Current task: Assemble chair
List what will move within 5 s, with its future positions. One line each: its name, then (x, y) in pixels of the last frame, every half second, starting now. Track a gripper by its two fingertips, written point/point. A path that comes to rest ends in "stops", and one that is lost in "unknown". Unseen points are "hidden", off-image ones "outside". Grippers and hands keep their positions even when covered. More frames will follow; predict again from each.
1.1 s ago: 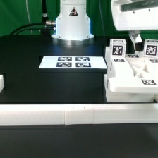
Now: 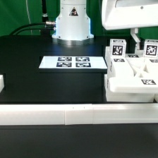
white cube nut with tags: (151, 48) (152, 49) (153, 49) (155, 49) (157, 49) stops
white chair assembly: (137, 74) (140, 74) (142, 75) stops
gripper: (144, 49)/outside (147, 49)/outside (151, 49)/outside (152, 49)/outside (156, 48)/outside (156, 48)/outside (147, 48)/outside (143, 46)/outside (141, 47)/outside (146, 47)/outside (149, 46)/outside

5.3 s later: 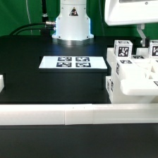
white cube nut with tags: (157, 49) (155, 49) (155, 49) (154, 49) (154, 49) (154, 49) (154, 49) (154, 49) (153, 49) (152, 49) (151, 50)
white chair assembly: (143, 75) (142, 75) (143, 75) (142, 76) (142, 75) (142, 75) (142, 75) (142, 75) (141, 75) (138, 75) (135, 75)
gripper: (150, 46)/outside (150, 46)/outside (154, 46)/outside (155, 45)/outside (150, 46)/outside (144, 46)/outside (142, 46)/outside (140, 48)/outside (149, 47)/outside (148, 47)/outside (146, 47)/outside

